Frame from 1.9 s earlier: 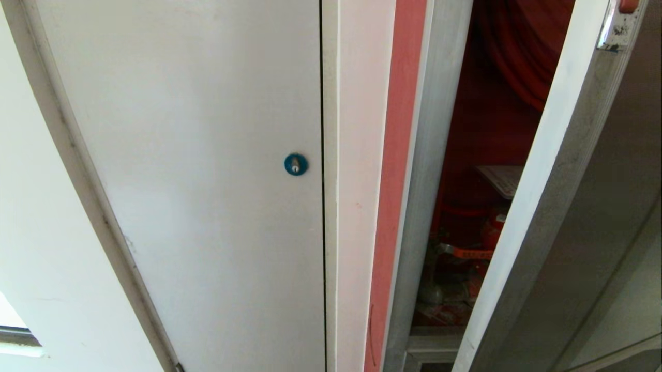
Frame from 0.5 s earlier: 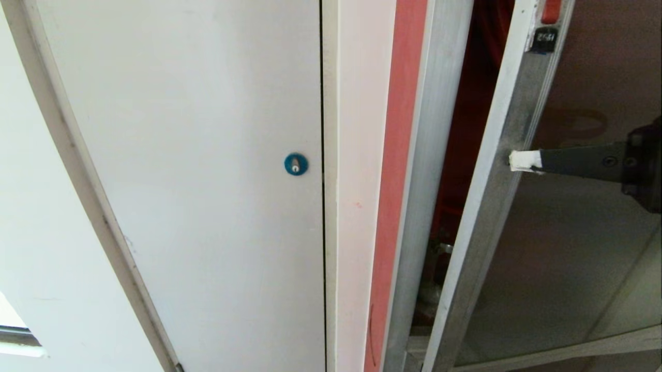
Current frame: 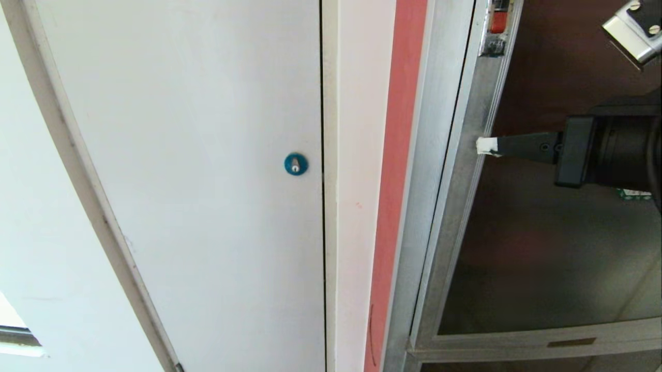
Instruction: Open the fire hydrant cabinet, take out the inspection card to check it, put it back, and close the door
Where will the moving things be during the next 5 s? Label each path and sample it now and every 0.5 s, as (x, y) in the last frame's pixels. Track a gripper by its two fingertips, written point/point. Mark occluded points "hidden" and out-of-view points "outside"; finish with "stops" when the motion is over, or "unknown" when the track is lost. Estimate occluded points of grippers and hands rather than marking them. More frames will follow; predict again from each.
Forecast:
black gripper with white tips: (477, 144)/(478, 149) (461, 137)/(462, 142) (476, 116)/(477, 121) (560, 13)/(558, 23) outside outside outside outside outside outside outside

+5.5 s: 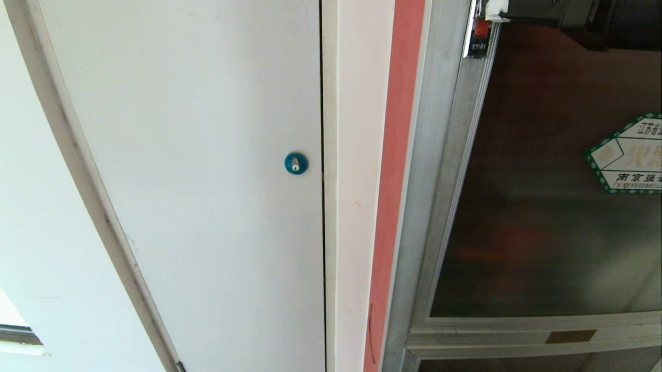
black gripper with white tips: (486, 7)/(486, 16) (479, 5)/(479, 12) (479, 9)/(479, 15) (500, 0)/(500, 3) outside outside outside outside outside outside outside

